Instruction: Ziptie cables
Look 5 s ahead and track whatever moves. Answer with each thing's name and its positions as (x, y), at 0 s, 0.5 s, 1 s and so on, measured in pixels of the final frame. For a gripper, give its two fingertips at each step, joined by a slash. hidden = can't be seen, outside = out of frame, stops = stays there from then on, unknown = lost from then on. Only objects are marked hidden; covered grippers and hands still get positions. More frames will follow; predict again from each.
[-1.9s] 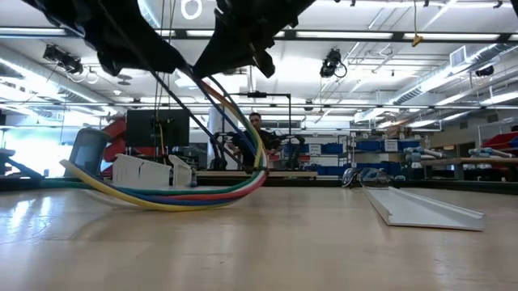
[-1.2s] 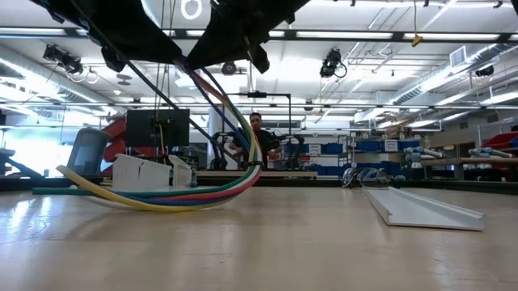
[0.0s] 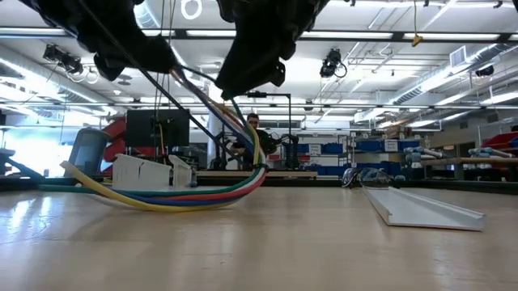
bundle of coloured cables: (197, 170) (194, 163) (183, 154) (157, 153) (135, 152) (113, 151) (114, 164) (130, 188) (134, 192) (133, 192) (125, 192)
black zip tie: (170, 97) (180, 88) (136, 100) (124, 112) (129, 102) (135, 93) (125, 126) (105, 188) (101, 200) (101, 200) (97, 195)
white slotted cable duct: (152, 172) (152, 172) (152, 172) (148, 173) (138, 176) (127, 178) (122, 179) stops
robot's left gripper: (170, 70)/(170, 68) (164, 44)/(164, 42) (157, 31)/(157, 31) (163, 23)/(163, 23) (150, 30)/(150, 30) (143, 60)/(143, 60) (128, 75)/(128, 75) (107, 119)/(107, 119) (88, 75)/(88, 75) (42, 143)/(42, 143) (91, 154)/(91, 154)
robot's right gripper: (219, 85)/(224, 95) (243, 126)/(245, 127) (229, 147)/(229, 147) (183, 154)/(183, 154) (141, 159)/(141, 159) (125, 120)/(125, 120) (155, 138)/(155, 138) (270, 210)/(270, 210) (283, 209)/(283, 209) (211, 177)/(211, 177) (171, 159)/(171, 159)

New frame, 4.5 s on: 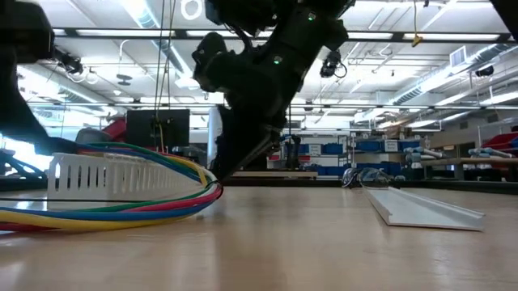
bundle of coloured cables: (134, 192) (126, 192) (101, 174) (96, 133) (104, 129) (109, 169) (109, 176) (115, 178) (175, 190) (316, 191) (317, 191)
black zip tie: (101, 200) (97, 195) (76, 176) (73, 161) (82, 155) (90, 155) (93, 154) (101, 154) (171, 152) (279, 150) (279, 146)
white slotted cable duct: (121, 178) (120, 179) (121, 180) (127, 180) (135, 180) (141, 180) (141, 180) (148, 180) (206, 182) (285, 180) (288, 180)
robot's left gripper: (42, 139)/(42, 139) (88, 155)/(88, 155) (115, 139)/(116, 139) (141, 123)/(141, 123) (136, 135)/(137, 135) (145, 129)/(145, 130) (126, 138)/(127, 138) (117, 188)/(117, 188) (185, 196)/(185, 196) (259, 164)/(260, 164) (241, 128)/(241, 128)
robot's right gripper: (214, 179)/(214, 179) (173, 162)/(173, 162) (129, 107)/(129, 107) (128, 100)/(128, 100) (156, 151)/(156, 151) (180, 141)/(180, 141) (223, 151)/(223, 151) (297, 158)/(297, 158) (370, 167)/(370, 167) (432, 176)/(432, 176) (440, 196)/(440, 196)

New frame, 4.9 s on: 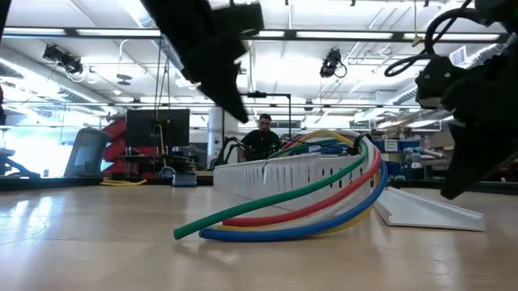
bundle of coloured cables: (317, 191) (317, 191) (317, 191) (317, 191) (317, 191) (317, 191) (321, 191) (327, 186) (333, 179) (339, 171) (334, 174)
black zip tie: (279, 146) (275, 144) (236, 132) (208, 129) (198, 129) (198, 128) (225, 125) (258, 122) (282, 120) (307, 118) (311, 111)
white slotted cable duct: (288, 180) (288, 180) (288, 180) (288, 180) (288, 180) (288, 180) (289, 180) (285, 180) (277, 180) (269, 180) (266, 179)
white duct cover: (414, 208) (414, 208) (413, 208) (410, 209) (410, 209) (410, 209) (417, 209) (426, 208) (435, 207) (443, 205) (445, 205)
robot's left gripper: (245, 122)/(245, 122) (243, 148)/(242, 148) (253, 138)/(252, 138) (235, 145)/(232, 146) (255, 138)/(244, 142) (253, 161)/(243, 163) (252, 176)/(242, 176) (248, 186)/(247, 186) (241, 185)/(241, 185) (237, 184)/(237, 184) (236, 184)/(236, 184)
robot's right gripper: (446, 197)/(446, 197) (426, 198)/(426, 198) (415, 197)/(415, 197) (400, 187)/(400, 187) (397, 185)/(397, 185) (403, 185)/(403, 185) (403, 185)/(403, 185) (408, 185)/(408, 185) (375, 158)/(375, 158) (364, 179)/(364, 179) (349, 168)/(349, 169)

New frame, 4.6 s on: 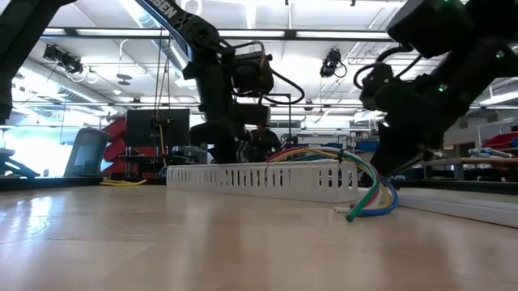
bundle of coloured cables: (340, 170) (332, 175) (324, 181) (318, 185) (314, 184) (303, 183) (286, 180) (279, 179) (279, 179) (281, 180) (284, 181)
black zip tie: (312, 117) (311, 109) (310, 102) (308, 95) (316, 105) (302, 116) (270, 119) (257, 120) (257, 120) (245, 115) (232, 110)
robot's left gripper: (237, 184)/(237, 184) (236, 184)/(236, 184) (237, 184)/(237, 184) (237, 184)/(237, 184) (238, 184)/(238, 184) (222, 185)/(222, 185) (195, 181)/(195, 181) (192, 180)/(192, 180) (194, 182)/(193, 183) (190, 179)/(188, 181) (200, 128)/(201, 129)
robot's right gripper: (363, 184)/(363, 184) (351, 167)/(351, 170) (357, 173)/(358, 177) (354, 176)/(356, 177) (342, 173)/(342, 173) (346, 178)/(346, 178) stops

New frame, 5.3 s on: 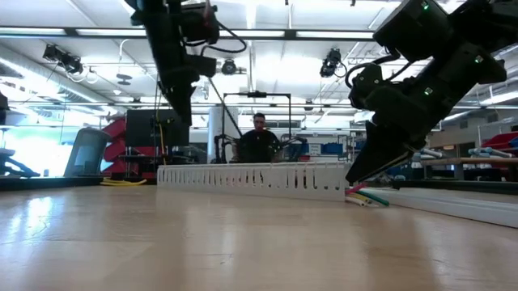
bundle of coloured cables: (285, 182) (285, 182) (285, 182) (285, 182) (285, 182) (285, 182) (283, 182) (262, 183) stops
white slotted cable duct: (263, 179) (263, 179) (263, 179) (263, 179) (263, 179) (263, 179) (262, 179) (254, 179) stops
white duct cover: (445, 205) (445, 205) (445, 205) (445, 205) (445, 205) (445, 205) (442, 206) (421, 200) (421, 175) (421, 146) (421, 141)
robot's left gripper: (189, 125)/(190, 125) (166, 143)/(168, 143) (168, 160)/(169, 158) (198, 175)/(199, 171) (240, 171)/(241, 166) (254, 154)/(254, 151) (260, 148)/(260, 146) (260, 147)/(261, 145) (263, 144)/(263, 141) (283, 126)/(285, 123) (286, 132)/(288, 134)
robot's right gripper: (348, 180)/(350, 181) (386, 165)/(388, 167) (452, 159)/(452, 160) (481, 173)/(481, 173) (456, 150)/(456, 150) (410, 149)/(412, 150) (391, 210)/(402, 210) (392, 209)/(392, 209) (413, 166)/(413, 166) (434, 123)/(434, 124) (439, 112)/(439, 112)

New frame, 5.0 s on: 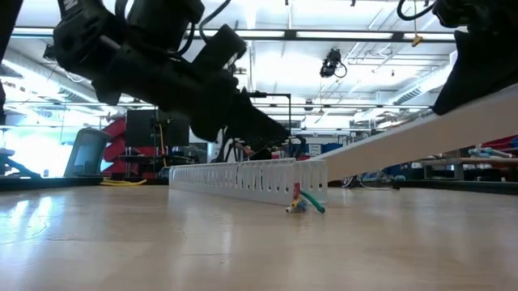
white duct cover: (421, 141) (421, 163) (418, 192) (417, 199) (417, 199) (411, 197) (397, 171) (385, 151) (376, 145) (372, 145) (368, 147)
robot's left gripper: (286, 132)/(288, 134) (277, 134)/(283, 142) (248, 141)/(250, 147) (253, 133)/(254, 138) (245, 127)/(245, 132) (243, 131)/(242, 136) (238, 135)/(239, 141) (242, 131)/(238, 142) (250, 118)/(242, 131) (240, 125)/(239, 125) (232, 129)/(232, 129)
robot's right gripper: (439, 112)/(439, 112) (452, 94)/(452, 94) (465, 91)/(465, 91) (385, 113)/(385, 113) (328, 172)/(336, 172) (332, 214)/(333, 214) (341, 157)/(341, 157) (342, 139)/(342, 139) (324, 123)/(324, 123) (320, 120)/(321, 120) (330, 135)/(332, 138)

